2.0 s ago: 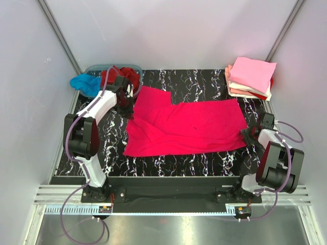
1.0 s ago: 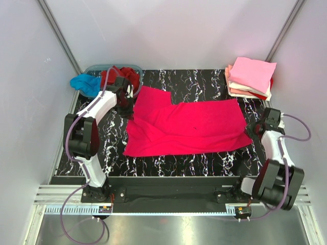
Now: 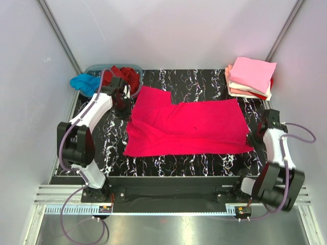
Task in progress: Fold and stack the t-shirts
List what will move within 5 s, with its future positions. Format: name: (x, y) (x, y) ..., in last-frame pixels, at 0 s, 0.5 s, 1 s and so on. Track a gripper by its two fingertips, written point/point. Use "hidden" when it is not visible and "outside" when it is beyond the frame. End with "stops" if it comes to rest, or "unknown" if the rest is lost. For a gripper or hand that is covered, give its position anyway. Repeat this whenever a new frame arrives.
bright pink-red t-shirt: (183, 127) (184, 126) (184, 126) (183, 126) (183, 126) (183, 126) (179, 127) (178, 127) (178, 127) (178, 129) (177, 135)
robot's left gripper: (130, 120)/(130, 120) (131, 117)/(131, 117) (126, 115)/(131, 115) (116, 128)/(130, 124) (125, 152)/(136, 146) (129, 152)/(129, 152) (120, 147)/(120, 146) (118, 152)/(129, 143) (125, 152)/(130, 147) (126, 144)/(126, 143) (119, 153)/(126, 148)
robot's right gripper: (247, 144)/(247, 144) (248, 134)/(248, 134) (245, 119)/(253, 132) (243, 122)/(252, 137) (231, 136)/(240, 150) (234, 136)/(240, 151) (241, 138)/(248, 154) (236, 144)/(242, 159) (238, 144)/(240, 148) (244, 147)/(244, 147) (247, 146)/(249, 154)

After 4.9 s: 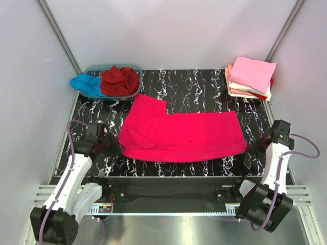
bright pink-red t-shirt: (177, 135) (179, 139) (179, 139) stops
robot's left gripper: (122, 151)/(124, 148) (116, 120)/(127, 115) (143, 86)/(152, 83) (150, 97)/(160, 94) (154, 99)/(159, 98) (159, 102)/(159, 102) (154, 109)/(154, 109) (153, 107)/(153, 107) (152, 107)/(152, 107) (152, 108)/(152, 108) (149, 106)/(149, 106)
robot's right gripper: (247, 150)/(247, 150) (244, 133)/(249, 150) (221, 131)/(228, 142) (216, 133)/(223, 142) (216, 133)/(222, 142) (219, 131)/(225, 142) (237, 103)/(244, 112) (235, 111)/(241, 117) (235, 113)/(240, 117) (235, 112)/(235, 113) (236, 110)/(236, 110)

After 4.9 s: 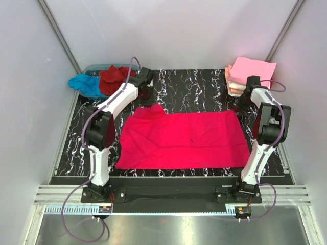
bright pink-red t-shirt: (181, 140) (184, 142) (184, 147) (184, 149) (187, 150) (188, 151) (187, 148) (184, 141) (184, 141) (184, 141) (184, 133)
robot's left gripper: (150, 106)/(150, 106) (140, 118)/(140, 118) (137, 130)/(137, 130) (138, 142)/(138, 142) (131, 161)/(143, 161) (132, 151)/(141, 150) (141, 139)/(148, 138) (171, 96)/(182, 92) (145, 57)/(160, 54) (115, 124)/(133, 123) (114, 135)/(131, 135)
robot's right gripper: (235, 111)/(235, 111) (239, 115)/(239, 115) (244, 127)/(244, 127) (246, 136)/(246, 136) (247, 134)/(256, 147) (231, 129)/(239, 136) (217, 140)/(223, 144) (175, 155)/(187, 158) (188, 109)/(200, 112) (178, 110)/(188, 110) (172, 99)/(182, 101)

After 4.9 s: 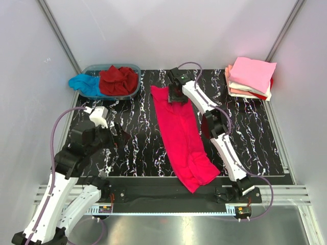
bright pink-red t-shirt: (183, 137) (189, 122) (190, 121) (190, 121) (190, 121) (187, 121) (183, 120) (181, 120) (181, 120) (181, 122) (182, 118)
robot's left gripper: (113, 135)/(130, 135) (114, 133)/(130, 134) (120, 133)/(136, 133) (158, 142)/(171, 142) (176, 144)/(180, 144) (165, 143)/(165, 143) (146, 148)/(161, 146) (149, 162)/(161, 160) (158, 168)/(167, 166) (163, 169)/(163, 169) (165, 161)/(165, 161)
robot's right gripper: (173, 105)/(182, 105) (182, 83)/(190, 89) (180, 74)/(192, 82) (207, 91)/(222, 99) (209, 119)/(224, 127) (207, 133)/(221, 141) (196, 161)/(209, 167) (199, 165)/(201, 166) (199, 165)/(199, 165) (200, 164)/(200, 164) (204, 163)/(204, 163)

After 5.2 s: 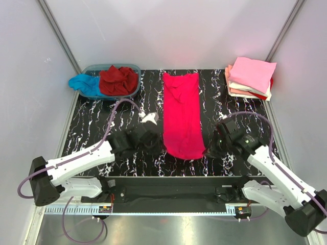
bright pink-red t-shirt: (182, 116) (182, 108) (182, 105) (183, 103) (183, 103) (183, 103) (183, 104) (184, 106) (184, 112) (182, 122) (179, 131)
robot's left gripper: (165, 148)/(165, 148) (162, 121)/(162, 121) (165, 108)/(165, 108) (163, 106)/(165, 106) (149, 113)/(163, 109) (157, 135)/(169, 131) (165, 134)/(171, 131) (171, 133)/(171, 133) (170, 144)/(170, 144) (160, 161)/(160, 161) (161, 147)/(161, 147)
robot's right gripper: (204, 154)/(204, 154) (205, 123)/(205, 123) (203, 110)/(203, 110) (199, 103)/(201, 104) (207, 107)/(220, 113) (202, 128)/(210, 134) (202, 130)/(204, 131) (203, 131)/(203, 131) (202, 144)/(202, 144) (204, 163)/(204, 163) (205, 146)/(205, 146)

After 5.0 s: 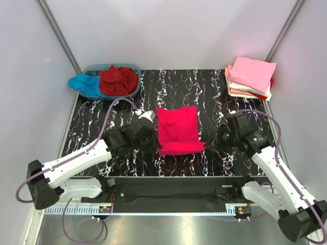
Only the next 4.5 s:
bright pink-red t-shirt: (179, 131) (179, 129) (182, 124) (180, 118) (177, 112) (175, 114) stops
robot's left gripper: (161, 147)/(161, 147) (158, 129)/(158, 129) (163, 113)/(163, 113) (159, 105)/(159, 105) (141, 104)/(154, 98) (145, 108)/(160, 103) (135, 120)/(150, 116) (119, 134)/(137, 134) (116, 135)/(134, 135) (113, 135)/(131, 135)
robot's right gripper: (205, 146)/(205, 146) (201, 128)/(201, 128) (205, 109)/(205, 109) (195, 95)/(195, 95) (190, 88)/(200, 96) (195, 108)/(204, 116) (181, 129)/(192, 135) (193, 115)/(204, 122) (190, 108)/(199, 115) (192, 111)/(193, 112)

